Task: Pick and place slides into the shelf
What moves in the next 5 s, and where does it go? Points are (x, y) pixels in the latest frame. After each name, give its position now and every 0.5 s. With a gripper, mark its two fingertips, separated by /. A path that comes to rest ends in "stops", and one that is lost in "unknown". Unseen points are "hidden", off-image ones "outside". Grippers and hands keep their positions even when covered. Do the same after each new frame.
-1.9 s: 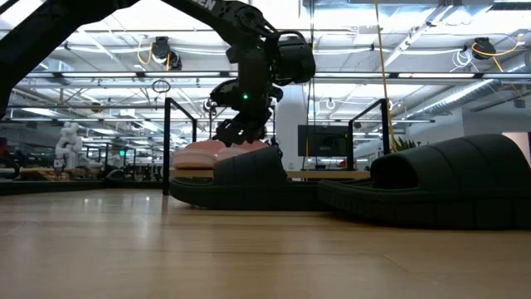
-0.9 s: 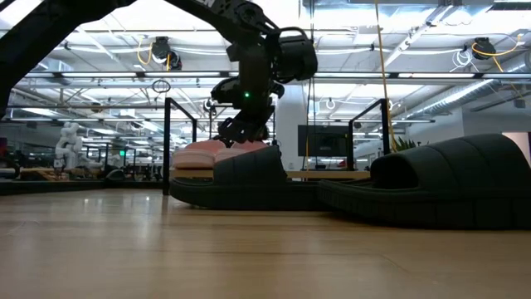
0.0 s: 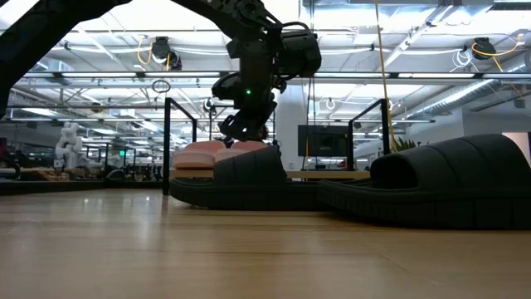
robot's left gripper: (255, 135)/(259, 130) (257, 135)/(261, 130) (259, 134)/(263, 129) (265, 129)/(270, 123) (323, 38)/(332, 28) outside outside outside outside outside outside
robot's right gripper: outside outside outside outside outside outside outside outside/(291, 3) (281, 112)/(272, 107) (293, 125)/(273, 112) (290, 149)/(274, 134)

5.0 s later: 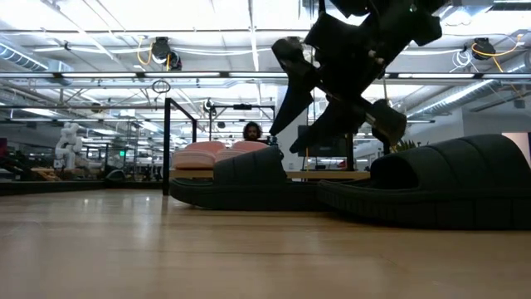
black slide sandal: (267, 184) (267, 184) (275, 174) (299, 133) (323, 92) (329, 109) (348, 134) (342, 140) (345, 145) (346, 152) (345, 156)
robot's right gripper: (290, 149)/(274, 134) (271, 161)/(257, 145) (266, 150)/(266, 149) (306, 65)/(306, 64) (328, 73)/(328, 73) (336, 104)/(336, 104) (353, 127)/(353, 127) (347, 132)/(347, 132) (349, 132)/(349, 132) (350, 145)/(350, 145) (350, 146)/(350, 145)

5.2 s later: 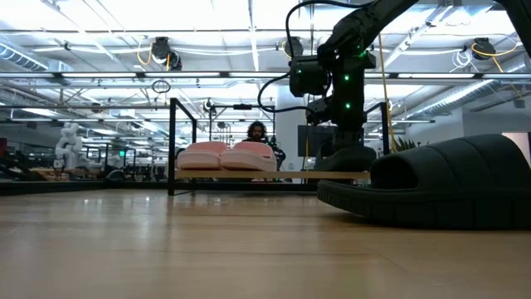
robot's right gripper: (350, 146)/(350, 145) (350, 152)/(351, 146) (359, 154)/(358, 143) (356, 153)/(354, 141) (355, 136)/(354, 125) (364, 112)/(358, 108) (425, 42)/(385, 54) (463, 153)/(418, 142) (451, 148)/(405, 135) (448, 168)/(404, 154) (426, 161)/(399, 154)

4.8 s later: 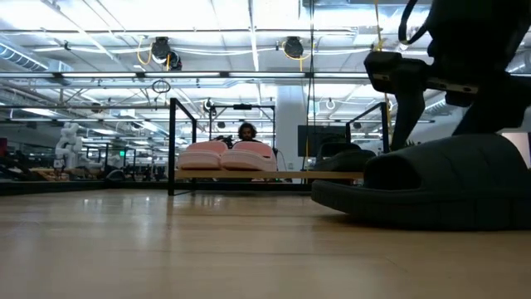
black slide sandal: (441, 184) (436, 184) (426, 180) (343, 71) (300, 79) (302, 100) (304, 120) (306, 135) (308, 141) stops
robot's left gripper: outside outside outside outside (152, 12)/(155, 12) (124, 16)/(126, 15) (118, 15)/(119, 15) stops
robot's right gripper: (435, 163)/(396, 150) (415, 166)/(413, 165) (392, 151)/(392, 151) (325, 52)/(325, 52) (311, 72)/(311, 72) (310, 93)/(310, 93) (309, 123)/(309, 123) (316, 128)/(316, 128) (318, 134)/(318, 134) (318, 145)/(318, 145) (316, 136)/(316, 136)

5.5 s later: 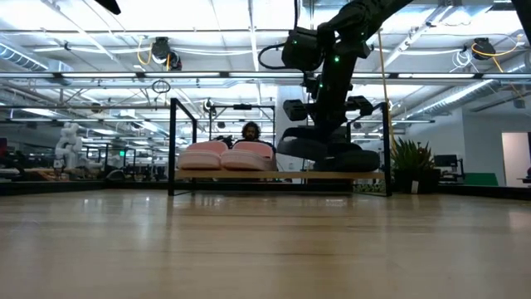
black slide sandal: (309, 145) (309, 147) (309, 149) (309, 149) (309, 148) (310, 149) (310, 151) (310, 150) (309, 147) (307, 154) (305, 156)
robot's right gripper: (322, 138)/(322, 138) (321, 139)/(321, 139) (320, 144)/(320, 144) (323, 143)/(323, 143) (320, 138)/(320, 138) (320, 146)/(320, 146) (322, 146)/(322, 146) (323, 140)/(323, 140) (322, 137)/(322, 137) (321, 146)/(321, 146) (313, 150)/(316, 149)

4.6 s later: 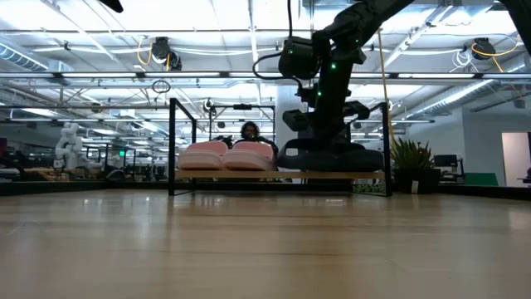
black slide sandal: (307, 155) (304, 156) (302, 157) (300, 157) (296, 157) stops
robot's left gripper: (121, 13)/(124, 14) (122, 13)/(124, 14) (122, 13)/(124, 14) (122, 13)/(124, 14) (122, 13)/(124, 14) (122, 13)/(124, 14) (122, 13)/(124, 14) (125, 11)/(127, 12) (134, 10)/(137, 10) (147, 19)/(148, 20) (151, 23)/(152, 24)
robot's right gripper: (320, 146)/(320, 146) (313, 149)/(316, 149) (312, 151)/(315, 150) (305, 152)/(311, 152) (303, 146)/(313, 147) (302, 144)/(312, 144) (301, 132)/(310, 133) (302, 94)/(310, 97) (297, 73)/(304, 78) (341, 93)/(349, 97) (407, 128)/(412, 127)

